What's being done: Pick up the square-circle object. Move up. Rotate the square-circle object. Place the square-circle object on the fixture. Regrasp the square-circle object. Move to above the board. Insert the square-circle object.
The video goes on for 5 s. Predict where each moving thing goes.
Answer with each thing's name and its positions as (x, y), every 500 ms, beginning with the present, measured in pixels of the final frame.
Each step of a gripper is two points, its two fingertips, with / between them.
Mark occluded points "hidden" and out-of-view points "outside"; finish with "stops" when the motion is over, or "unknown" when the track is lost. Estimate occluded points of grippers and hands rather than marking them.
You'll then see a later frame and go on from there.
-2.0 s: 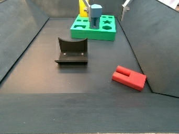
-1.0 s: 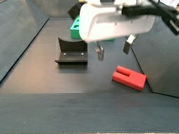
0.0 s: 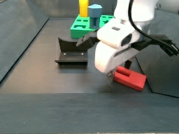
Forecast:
red square-circle object: (129, 78) (129, 78) (129, 78) (128, 79) (126, 70) (124, 60) (121, 50) (122, 48) (120, 49) (117, 49) (112, 49)
gripper: (111, 79)/(125, 69) (113, 83)/(125, 71) (117, 79)/(123, 74) (117, 79)/(122, 74) (116, 77)/(121, 71) (118, 69)/(123, 64) (110, 50)/(116, 46) (110, 47)/(117, 44) (109, 46)/(118, 45) (109, 45)/(119, 46) (109, 44)/(119, 47)

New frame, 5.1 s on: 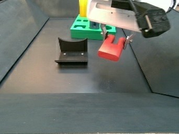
red square-circle object: (112, 48) (109, 46) (108, 45) (107, 43) (106, 42) (107, 41) (109, 40) (111, 40) (114, 39) (114, 45) (112, 52)
gripper: (109, 44)/(119, 47) (110, 43)/(118, 47) (111, 43)/(117, 48) (112, 43)/(115, 48) (114, 43)/(114, 48) (116, 43)/(112, 48) (117, 44)/(110, 47) (118, 45)/(109, 46) (119, 45)/(109, 45) (118, 51)/(108, 51) (117, 59)/(107, 59)

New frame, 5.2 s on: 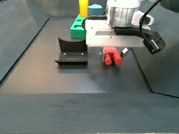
red square-circle object: (112, 54) (111, 56) (111, 58) stops
gripper: (116, 61)/(107, 61) (115, 64)/(106, 64) (120, 64)/(100, 64) (122, 55)/(101, 55) (125, 46)/(102, 45) (123, 45)/(104, 48) (120, 43)/(106, 51) (117, 42)/(110, 53) (113, 41)/(115, 53) (110, 41)/(119, 53) (106, 42)/(122, 53)

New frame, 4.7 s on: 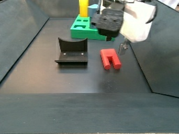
red square-circle object: (110, 58) (110, 58) (110, 58) (110, 58) (110, 58) (110, 58) (110, 58) (111, 57) (112, 50) (113, 39) (114, 27)
gripper: (108, 41)/(120, 53) (105, 42)/(123, 52) (103, 44)/(125, 50) (102, 45)/(125, 48) (103, 47)/(125, 48) (102, 56)/(123, 57) (101, 62)/(122, 62) (106, 64)/(115, 65) (107, 56)/(116, 56) (108, 47)/(118, 48) (109, 36)/(120, 37)

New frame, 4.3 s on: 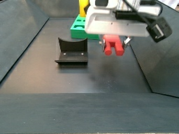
red square-circle object: (113, 44) (114, 32) (114, 20) (113, 10) (102, 6) (92, 2) (85, 4) (79, 8) (73, 8) (73, 24) (74, 38)
gripper: (107, 51)/(117, 51) (108, 41)/(119, 41) (111, 28)/(122, 29) (105, 15)/(116, 16) (95, 9)/(105, 10) (85, 7)/(96, 8) (78, 13)/(89, 14) (73, 18)/(85, 17) (67, 17)/(79, 17) (68, 32)/(78, 31) (68, 46)/(78, 46)

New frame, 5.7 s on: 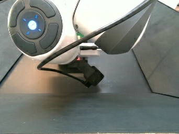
gripper: (64, 55)/(81, 55) (60, 46)/(81, 46) (57, 32)/(80, 32) (57, 12)/(81, 12) (58, 4)/(82, 3) (58, 6)/(82, 4) (58, 6)/(83, 4) (58, 4)/(83, 3) (58, 3)/(83, 2) (60, 14)/(85, 12) (63, 32)/(85, 30)

